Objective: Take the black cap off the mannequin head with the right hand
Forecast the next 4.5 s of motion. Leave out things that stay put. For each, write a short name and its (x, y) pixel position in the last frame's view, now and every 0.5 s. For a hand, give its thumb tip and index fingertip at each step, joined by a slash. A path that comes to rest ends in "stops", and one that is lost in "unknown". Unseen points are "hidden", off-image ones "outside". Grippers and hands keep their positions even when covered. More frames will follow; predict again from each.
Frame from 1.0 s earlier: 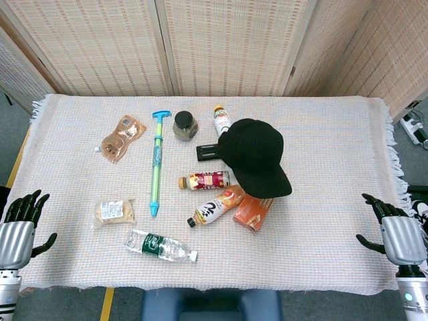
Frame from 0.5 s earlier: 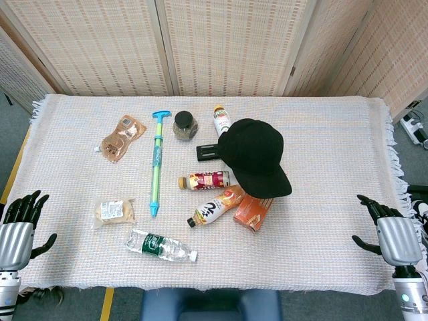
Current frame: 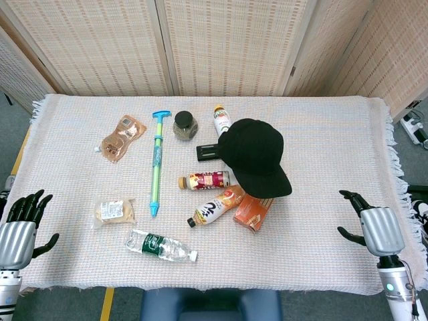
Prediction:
black baseball cap: (255, 158) (255, 158) (255, 158) (255, 157) (255, 150) (257, 137) (268, 123) (295, 125) (308, 147) (306, 156)
left robot hand: (58, 235)/(51, 195) (61, 233)/(56, 195) (63, 233)/(60, 197) (63, 233)/(61, 199) (65, 233)/(63, 200) (67, 233)/(66, 199) (70, 232)/(69, 199) (71, 234)/(72, 200) (75, 235)/(76, 201) (76, 235)/(77, 202)
right robot hand: (338, 228)/(340, 192) (309, 207)/(308, 177) (283, 203)/(282, 174) (280, 196)/(281, 178) (282, 183)/(283, 174) (288, 160)/(288, 154) (295, 139)/(296, 131) (308, 137)/(307, 128) (319, 160)/(317, 151) (313, 175)/(310, 166)

